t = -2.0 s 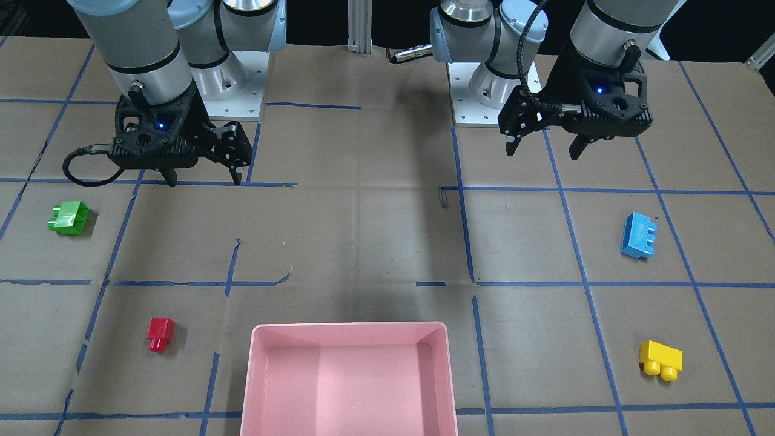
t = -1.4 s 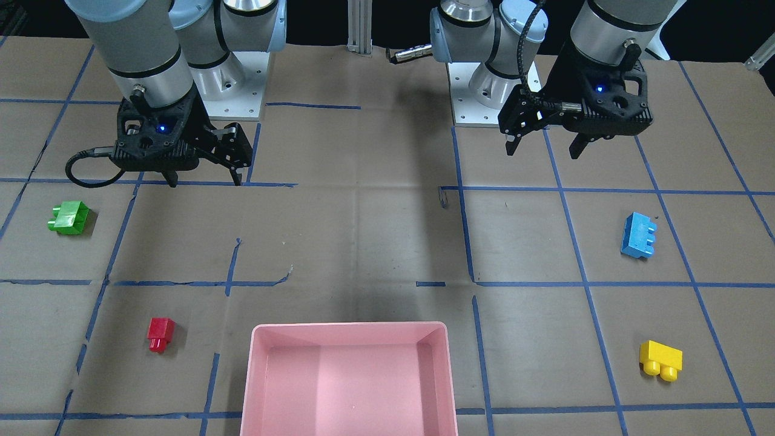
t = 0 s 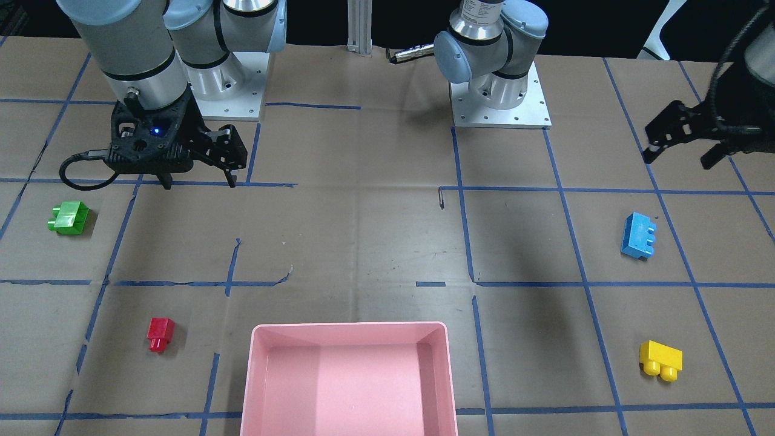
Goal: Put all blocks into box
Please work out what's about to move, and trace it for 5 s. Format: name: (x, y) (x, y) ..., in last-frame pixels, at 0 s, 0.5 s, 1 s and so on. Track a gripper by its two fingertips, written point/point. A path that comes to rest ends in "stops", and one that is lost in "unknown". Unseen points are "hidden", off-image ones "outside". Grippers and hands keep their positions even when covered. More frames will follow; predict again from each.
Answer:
green block: (69, 218) (69, 218) (69, 218) (69, 218) (68, 219) (68, 220) (68, 220) (68, 220) (66, 219) (56, 220) (46, 220)
blue block: (639, 235) (639, 235) (639, 235) (639, 235) (639, 237) (639, 238) (640, 239) (640, 239) (645, 240) (669, 240) (692, 240)
robot's left gripper: (694, 167)/(640, 161) (741, 175)/(688, 160) (735, 199)/(688, 172) (714, 230)/(673, 205) (678, 248)/(639, 227) (661, 252)/(624, 232) (657, 249)/(624, 231) (658, 250)/(624, 233) (649, 250)/(626, 238) (666, 250)/(640, 239) (717, 241)/(684, 232)
robot's right gripper: (231, 185)/(173, 187) (156, 191)/(94, 194) (85, 198)/(25, 200) (62, 208)/(7, 209) (72, 222)/(25, 223) (79, 222)/(35, 223) (80, 211)/(38, 210) (77, 209)/(34, 209) (82, 213)/(40, 213) (85, 215)/(44, 215) (78, 216)/(50, 216)

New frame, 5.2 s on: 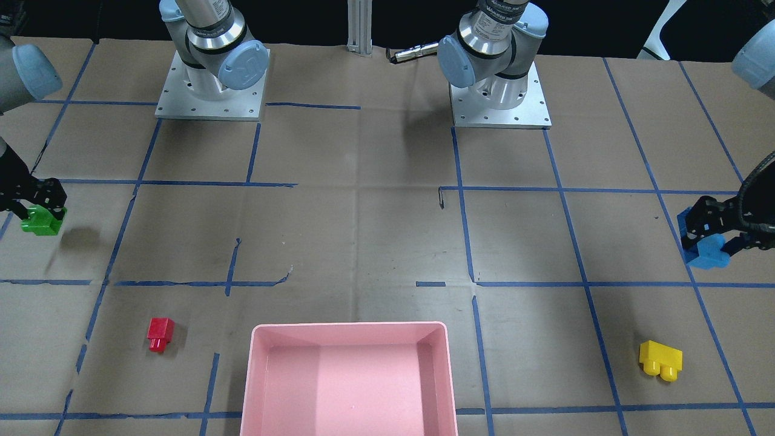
green block: (41, 220) (58, 238) (75, 255) (112, 277) (196, 309) (280, 340) (332, 356) (362, 359) (386, 362) stops
blue block: (704, 240) (596, 290) (488, 341) (412, 379) (412, 387) (413, 395) stops
robot's left gripper: (716, 257)/(682, 249) (647, 330)/(610, 328) (498, 363)/(461, 369) (426, 385)/(391, 392) (439, 383)/(383, 394) (521, 356)/(459, 365) (635, 347)/(574, 351) (728, 346)/(671, 345) (760, 353)/(701, 331) (751, 360)/(707, 314) (717, 360)/(698, 308)
robot's right gripper: (58, 216)/(27, 217) (24, 223)/outside (74, 246)/(27, 260) (130, 271)/(83, 291) (209, 306)/(165, 330) (297, 323)/(257, 347) (356, 350)/(316, 378) (370, 346)/(314, 386) (271, 346)/(203, 379) (127, 307)/(54, 324) (142, 294)/(87, 302)

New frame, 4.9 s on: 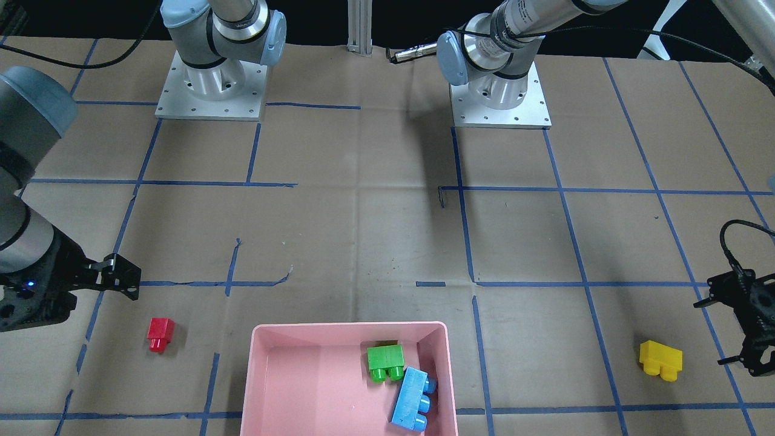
red block: (160, 333) (160, 333) (160, 333) (160, 333) (160, 333) (155, 334) (137, 339) (146, 348) (247, 373) (322, 403) (324, 402)
yellow block: (661, 360) (661, 360) (661, 360) (660, 359) (659, 358) (659, 358) (660, 356) (667, 354) (696, 352) (713, 338) (653, 352)
robot's left gripper: (721, 360)/(698, 308) (698, 365)/(688, 316) (674, 384)/(665, 337) (654, 379)/(646, 335) (654, 377)/(646, 333) (660, 379)/(651, 336) (660, 375)/(652, 338) (662, 374)/(655, 344) (694, 375)/(684, 344) (730, 355)/(711, 320) (693, 365)/(670, 328)
robot's right gripper: (134, 296)/(76, 304) (159, 306)/(108, 311) (186, 320)/(137, 325) (193, 327)/(146, 332) (192, 322)/(145, 326) (190, 321)/(145, 324) (174, 323)/(156, 325) (149, 329)/(126, 332) (250, 351)/(227, 358) (336, 385)/(315, 394) (354, 368)/(306, 389)

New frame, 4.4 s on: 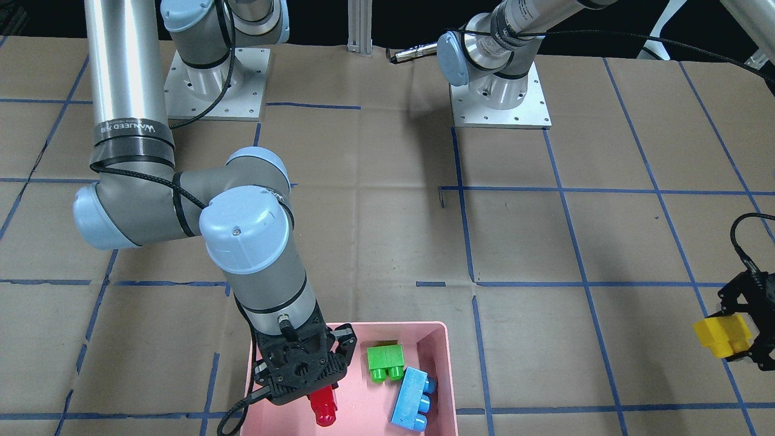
yellow block: (724, 335) (665, 349) (606, 362) (547, 376) (488, 384) (429, 392) (370, 400) (358, 398) stops
robot's left gripper: (726, 358)/(708, 324) (704, 362)/(682, 326) (641, 375)/(613, 342) (563, 380)/(526, 360) (466, 380)/(426, 376) (413, 396)/(377, 396) (413, 396)/(372, 395) (466, 364)/(404, 360) (546, 259)/(486, 254) (575, 183)/(517, 179) (563, 171)/(504, 167)
robot's right gripper: (328, 381)/(307, 390) (351, 374)/(310, 391) (340, 350)/(284, 371) (267, 259)/(206, 273) (250, 168)/(188, 176) (251, 138)/(193, 144) (244, 138)/(186, 143) (240, 139)/(181, 143) (237, 140)/(177, 143) (232, 141)/(172, 144) (223, 143)/(164, 145)

